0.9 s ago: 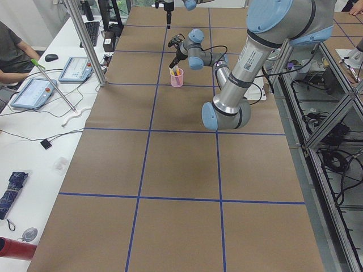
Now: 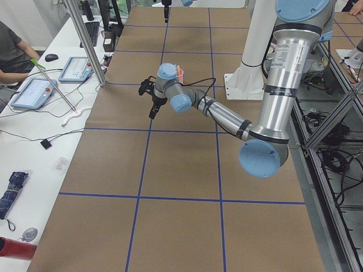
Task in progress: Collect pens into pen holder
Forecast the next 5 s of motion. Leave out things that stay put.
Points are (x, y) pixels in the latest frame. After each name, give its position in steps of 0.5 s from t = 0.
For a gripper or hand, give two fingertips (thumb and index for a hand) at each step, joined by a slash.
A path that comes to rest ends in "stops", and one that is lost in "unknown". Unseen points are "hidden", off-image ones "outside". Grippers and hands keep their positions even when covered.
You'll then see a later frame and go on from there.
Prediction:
reacher stick with green handle: (57, 90) (57, 90) (57, 90) (57, 90) (57, 90) (57, 90) (57, 90) (57, 90) (55, 89) (51, 86) (49, 85)
human hand: outside outside outside outside outside outside outside (31, 58)/(37, 67) (28, 59)/(32, 67) (23, 61)/(26, 67) (20, 62)/(23, 67)
robot's left gripper: (153, 117)/(159, 105) (144, 158)/(151, 144) (146, 175)/(151, 157) (153, 191)/(157, 172) (150, 197)/(154, 178) (154, 196)/(157, 177) (158, 194)/(160, 174) (160, 200)/(163, 181) (160, 208)/(163, 187) (162, 208)/(163, 187) (162, 204)/(162, 184)
robot's right gripper: (167, 24)/(167, 19) (168, 16)/(168, 12) (168, 13)/(168, 8) (170, 10)/(170, 6) stops

